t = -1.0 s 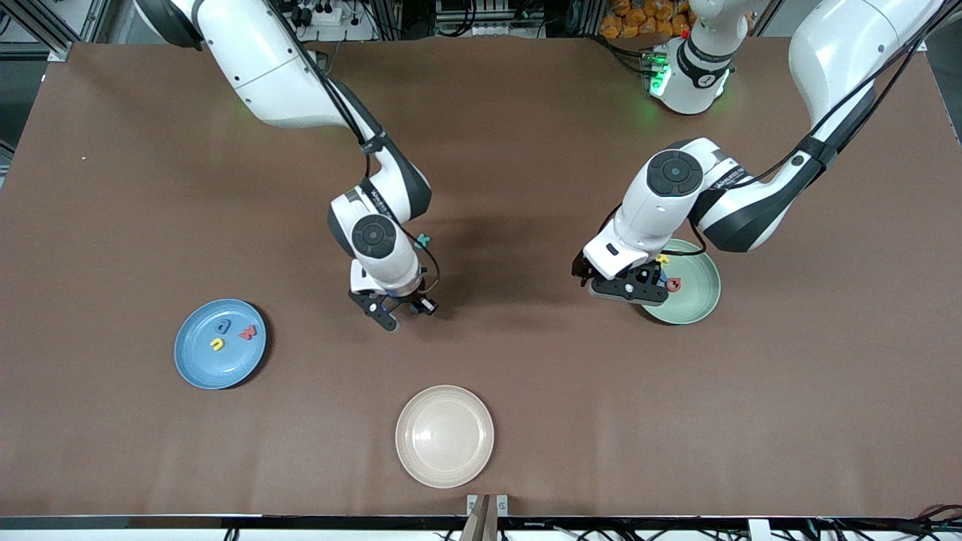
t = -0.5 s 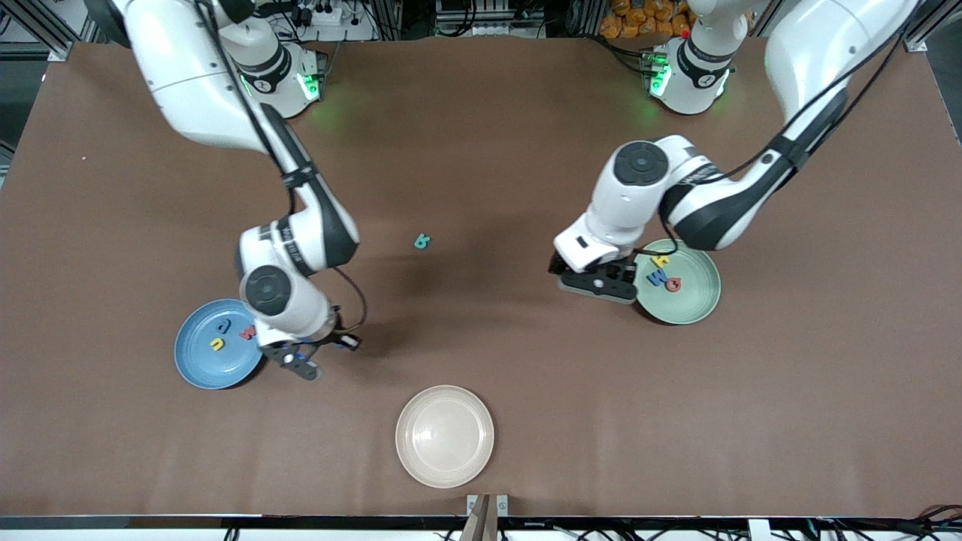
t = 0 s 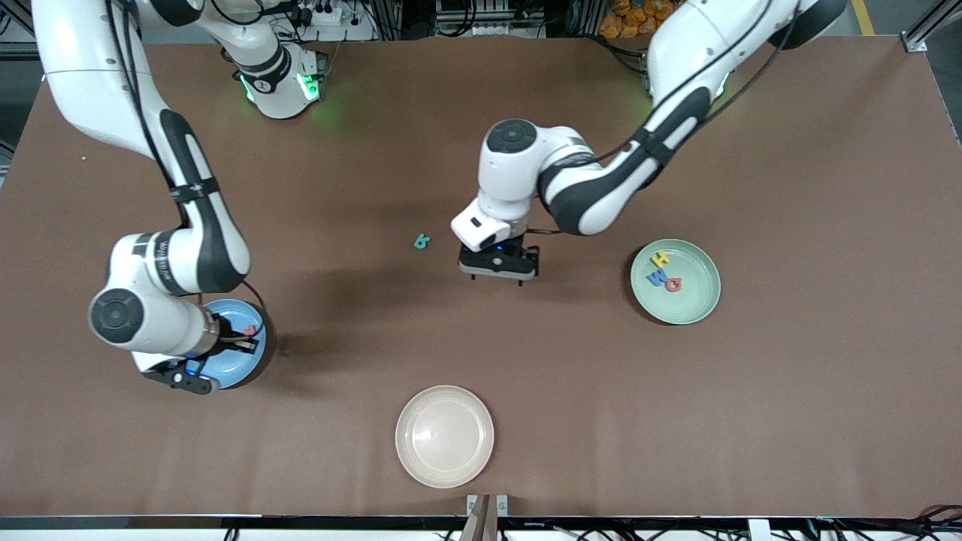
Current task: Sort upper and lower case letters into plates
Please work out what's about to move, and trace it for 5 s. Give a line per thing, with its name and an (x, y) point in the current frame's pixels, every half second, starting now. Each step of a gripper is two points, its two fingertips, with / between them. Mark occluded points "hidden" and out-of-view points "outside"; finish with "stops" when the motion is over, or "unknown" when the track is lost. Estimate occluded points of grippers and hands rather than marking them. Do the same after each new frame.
blue lowercase letter m: (194, 365) (173, 371) (222, 352) stops
robot's left gripper: (475, 277)/(518, 283) (435, 262)/(475, 261) (418, 245)/(456, 251) (403, 238)/(439, 247) (402, 237)/(432, 246) (407, 242)/(424, 247) (408, 243)/(421, 246) (408, 242)/(419, 245) (405, 241)/(416, 244) (438, 284)/(450, 287) (572, 346)/(585, 350)
robot's right gripper: (240, 340)/(251, 344) (195, 343)/(225, 348) (205, 326)/(247, 330) (185, 297)/(228, 298) (152, 276)/(200, 275) (147, 260)/(198, 256) (102, 228)/(161, 221) (71, 219)/(138, 212) (70, 220)/(138, 213) (79, 233)/(145, 227) (76, 223)/(141, 217)

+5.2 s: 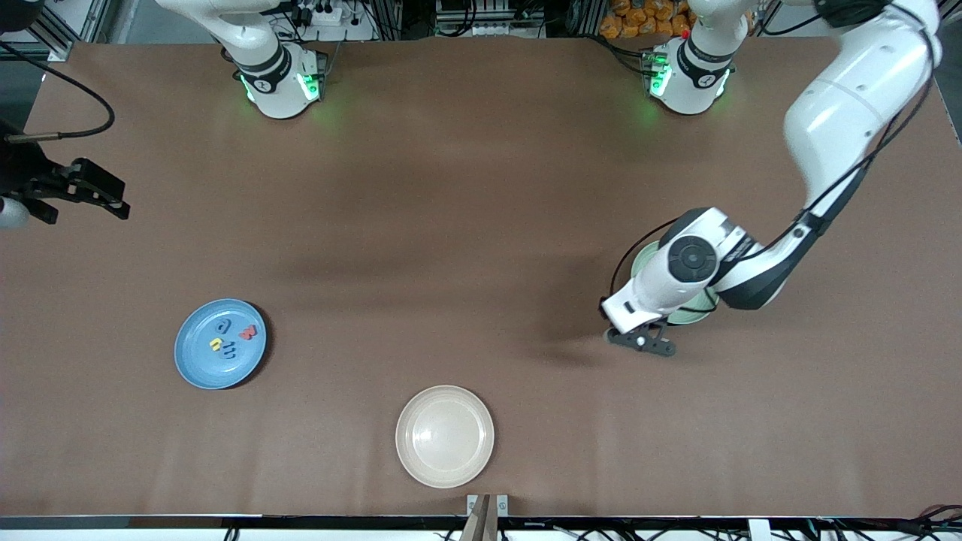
robot's left gripper: (614, 322)/(627, 325) (669, 271)/(682, 273) (704, 282)/(717, 285) (690, 279)/(729, 287) (720, 313)/(766, 317) (753, 342)/(806, 348) (794, 330)/(851, 338) (842, 285)/(910, 291) (849, 262)/(915, 262) (843, 259)/(905, 254) (828, 236)/(890, 234)

